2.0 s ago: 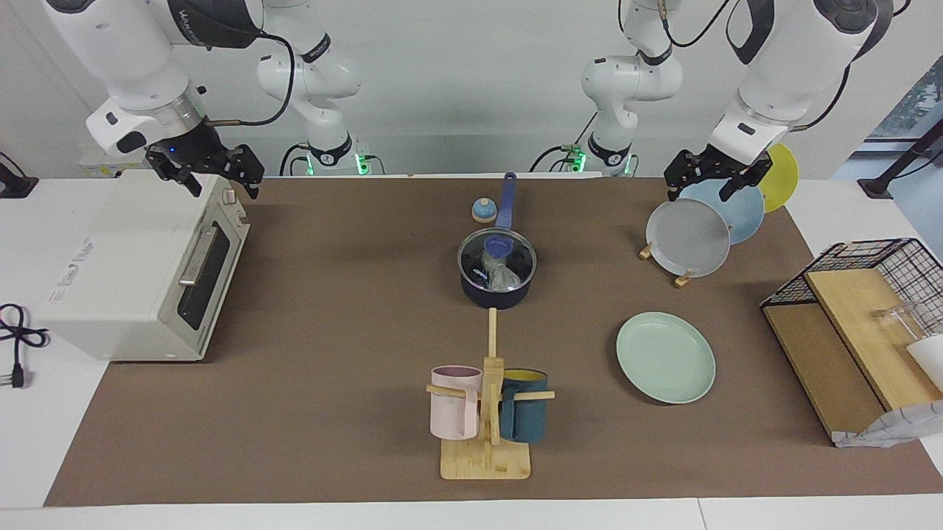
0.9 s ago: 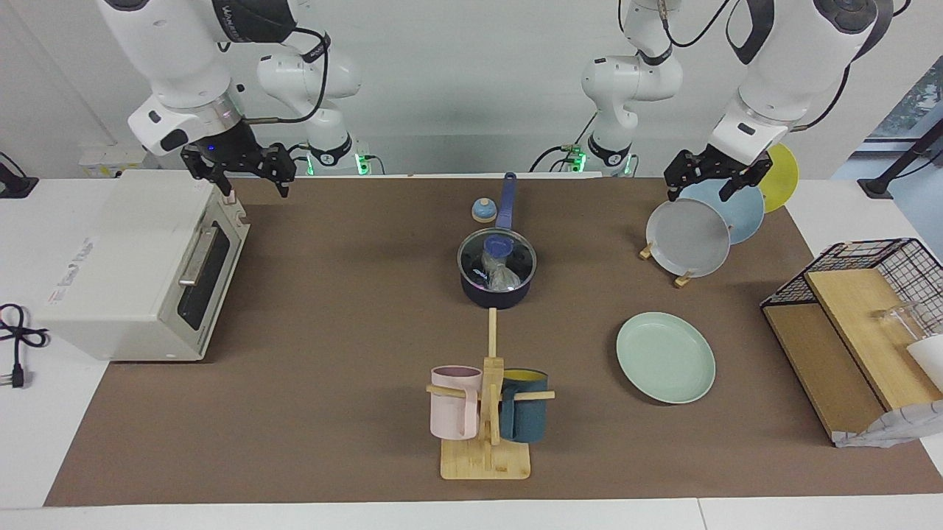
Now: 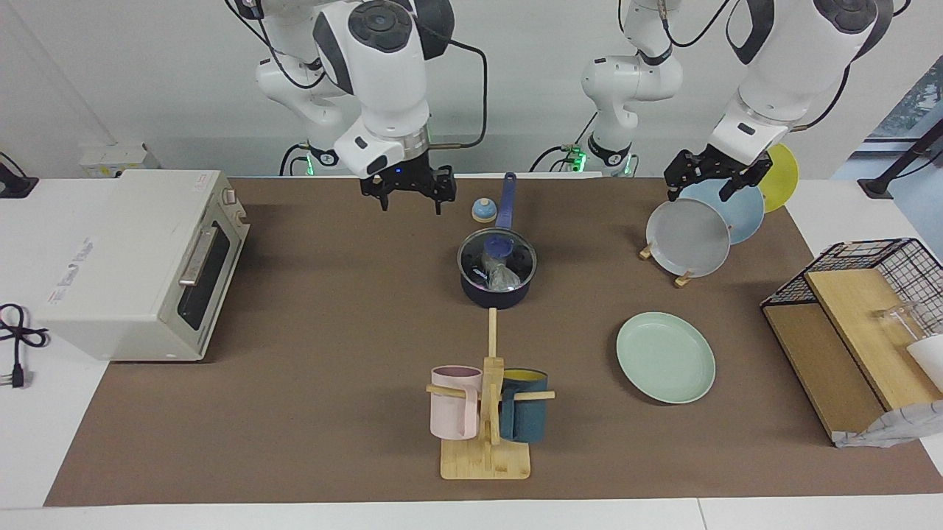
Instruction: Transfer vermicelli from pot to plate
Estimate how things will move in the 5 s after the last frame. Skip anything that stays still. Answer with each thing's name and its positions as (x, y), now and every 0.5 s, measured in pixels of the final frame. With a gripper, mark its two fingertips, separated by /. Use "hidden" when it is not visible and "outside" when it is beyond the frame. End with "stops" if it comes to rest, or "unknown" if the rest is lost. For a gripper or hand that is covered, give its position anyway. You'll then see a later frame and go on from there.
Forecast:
glass lid with blue knob: (497, 259) (497, 259) (497, 259) (497, 259) (497, 259) (497, 259) (497, 259) (499, 259) (483, 259) (426, 277) (360, 300)
robot's left gripper: (675, 197)/(723, 197) (675, 197)/(723, 197) (675, 197)/(723, 197) (675, 197)/(723, 197) (675, 197)/(723, 197) (675, 197)/(723, 197) (675, 197)/(723, 197) (675, 197)/(723, 197) (675, 199)/(723, 198) (648, 204)/(698, 205) (536, 242)/(581, 247)
robot's right gripper: (386, 207)/(435, 211) (459, 217)/(504, 221) (482, 230)/(525, 235) (477, 241)/(517, 246) (481, 241)/(519, 246) (482, 245)/(518, 249) (485, 247)/(515, 250) (485, 248)/(513, 251) (477, 242)/(506, 245) (413, 260)/(444, 260) (328, 288)/(361, 283)

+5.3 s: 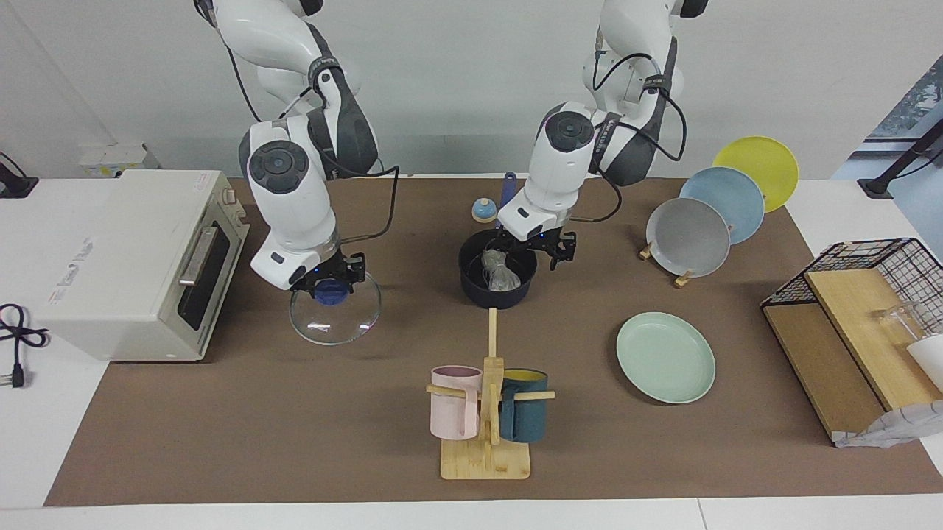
white vermicelli bundle: (500, 272) (500, 272) (500, 272) (500, 272) (497, 273) (506, 267) (551, 256) (614, 287) (676, 339) (672, 356) (670, 357)
robot's left gripper: (508, 263)/(550, 269) (491, 267)/(531, 272) (478, 263)/(517, 266) (472, 268)/(510, 270) (481, 271)/(501, 273) (501, 261)/(505, 261) (543, 236)/(547, 236) (652, 263)/(657, 263) (690, 335)/(695, 334) (681, 346)/(685, 346) (679, 348)/(685, 348)
robot's right gripper: (316, 295)/(349, 291) (307, 309)/(337, 303) (312, 311)/(341, 306) (309, 312)/(342, 306) (290, 300)/(334, 294) (257, 260)/(307, 256) (236, 205)/(290, 204) (215, 207)/(267, 208) (223, 201)/(276, 202) stops

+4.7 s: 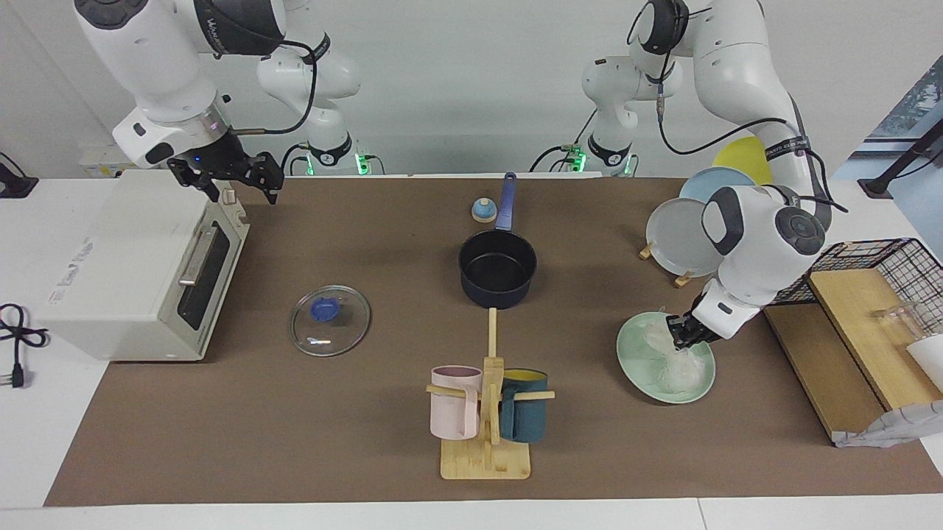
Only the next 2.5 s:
robot's left gripper: (680, 348)/(685, 348) (676, 344)/(697, 345) (693, 262)/(742, 262) (687, 211)/(735, 210) (683, 197)/(732, 195) (685, 197)/(734, 195)

